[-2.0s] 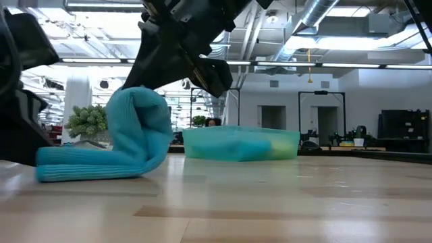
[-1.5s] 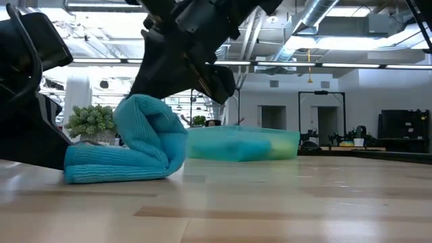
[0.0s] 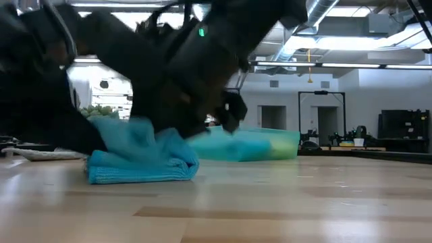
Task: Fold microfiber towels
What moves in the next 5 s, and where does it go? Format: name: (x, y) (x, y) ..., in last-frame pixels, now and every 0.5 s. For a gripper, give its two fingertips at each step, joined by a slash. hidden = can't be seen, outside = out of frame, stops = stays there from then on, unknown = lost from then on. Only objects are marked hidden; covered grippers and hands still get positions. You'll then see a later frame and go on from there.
blue microfiber towel: (140, 153) (136, 149) (130, 152) (127, 158) (130, 153) (130, 153) (138, 153) (179, 111) (219, 85) (241, 108) (251, 119)
robot's left gripper: (115, 155)/(115, 155) (86, 76)/(86, 76) (101, 138)/(101, 138) (117, 136)/(117, 136) (83, 75)/(83, 75) (59, 143)/(59, 143) (77, 169)/(77, 169) (62, 173)/(62, 173) (54, 174)/(54, 174) (58, 170)/(58, 170) (77, 169)/(77, 169)
robot's right gripper: (125, 152)/(143, 155) (127, 144)/(145, 147) (116, 132)/(136, 135) (108, 133)/(128, 136) (176, 104)/(200, 112) (133, 164)/(169, 175) (152, 176)/(155, 176) (177, 93)/(179, 94) (228, 69)/(229, 70) (242, 100)/(242, 101) (263, 122)/(263, 123)

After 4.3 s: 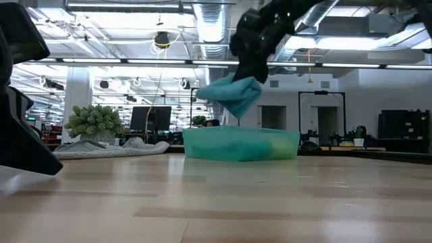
blue microfiber towel: (233, 94) (252, 128) (249, 104) (256, 123) (261, 136) (261, 137) stops
robot's left gripper: (59, 169)/(59, 169) (67, 169)/(67, 169) (80, 169)/(80, 169) (80, 169)/(80, 169) (81, 169)/(81, 169) (81, 169)/(81, 169) (82, 168)/(82, 168) (82, 168)/(82, 168) (81, 169)/(81, 169) (81, 169)/(81, 169) (100, 126)/(100, 126)
robot's right gripper: (234, 84)/(234, 85) (258, 120)/(259, 121) (254, 90)/(254, 92) (259, 120)/(259, 122) (268, 136)/(270, 138) (266, 126)/(270, 130) (280, 122)/(280, 122) (277, 135)/(278, 135) (276, 131)/(277, 131) (275, 139)/(276, 139) (271, 105)/(271, 105)

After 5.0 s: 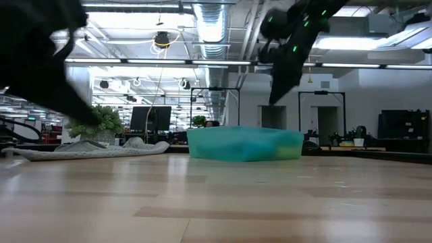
gray waffle towel: (89, 150) (89, 150) (89, 150) (89, 150) (90, 150) (90, 151) (76, 155) (71, 156) (72, 156) stops
robot's left gripper: (100, 126)/(100, 126) (105, 99)/(110, 103) (53, 142)/(64, 148) outside/(19, 140) (19, 156)/(39, 154) (40, 156)/(40, 156) outside outside outside outside outside
robot's right gripper: (271, 105)/(271, 105) (304, 51)/(304, 52) (326, 44)/(326, 45) (329, 72)/(329, 72) (329, 74)/(329, 75) (309, 63)/(309, 64) (211, 69)/(212, 70) (109, 110)/(114, 108) (95, 142)/(106, 141) (93, 152)/(105, 152) (99, 151)/(100, 151)

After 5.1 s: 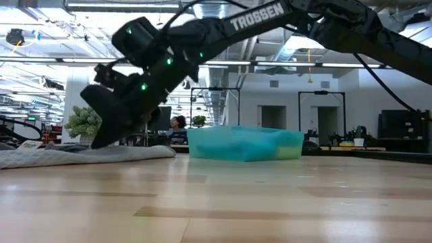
gray waffle towel: (76, 155) (94, 119) (165, 68) (185, 72) (188, 90) (178, 109) (165, 130) (156, 142) stops
robot's left gripper: outside outside outside outside (107, 26)/(107, 26) (121, 34)/(121, 34) (108, 61)/(108, 61) (102, 70)/(102, 70) (101, 70)/(101, 70) (98, 71)/(98, 71) (97, 72)/(97, 72)
robot's right gripper: (97, 145)/(97, 145) (136, 72)/(136, 72) outside outside outside (240, 46)/(241, 45) (269, 113)/(271, 111) (182, 72)/(187, 64) (181, 125)/(183, 116) (174, 131)/(177, 121) (174, 159)/(177, 146)

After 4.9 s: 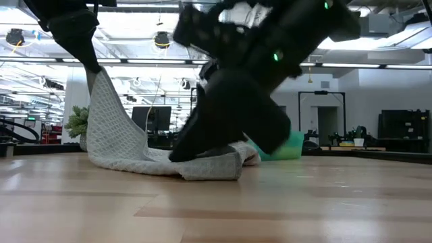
gray waffle towel: (155, 144) (155, 144) (195, 109) (235, 74) (253, 57) (224, 59) (235, 74) (209, 95) (218, 128) (218, 144) (215, 157)
robot's left gripper: (97, 72)/(97, 72) (96, 72)/(96, 73) (93, 64)/(93, 64) outside outside outside outside outside (85, 25)/(85, 25) (90, 82)/(90, 82) (98, 98)/(98, 98)
robot's right gripper: (175, 161)/(178, 147) (176, 157)/(177, 151) (198, 27)/(198, 27) outside outside outside outside outside (357, 49)/(357, 49) (339, 103)/(339, 103) (342, 116)/(344, 116)

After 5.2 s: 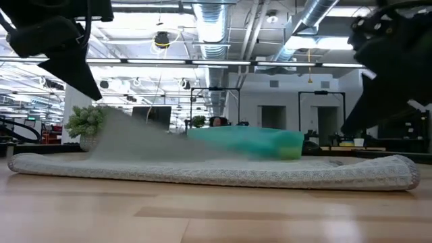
gray waffle towel: (213, 163) (215, 171) (215, 171) (215, 171) (220, 171) (226, 171) (227, 172) (228, 172) (237, 147) (242, 115) (242, 90)
robot's left gripper: (98, 98)/(98, 99) (110, 98)/(104, 103) (76, 90)/(55, 93) (61, 110)/(35, 115) (63, 109)/(39, 114) (62, 93)/(27, 96) (52, 156)/(15, 178) (55, 172)/(37, 184) (52, 163)/(52, 164) (72, 83)/(71, 83) (127, 43)/(127, 43)
robot's right gripper: (342, 131)/(346, 131) (341, 130)/(344, 128) (360, 95)/(348, 96) (387, 182)/(359, 166) (399, 176)/(391, 172) (401, 174)/(394, 171) (401, 175)/(395, 172) (402, 176)/(396, 174) (383, 128)/(381, 127) (352, 35)/(351, 35) (339, 8)/(339, 7)

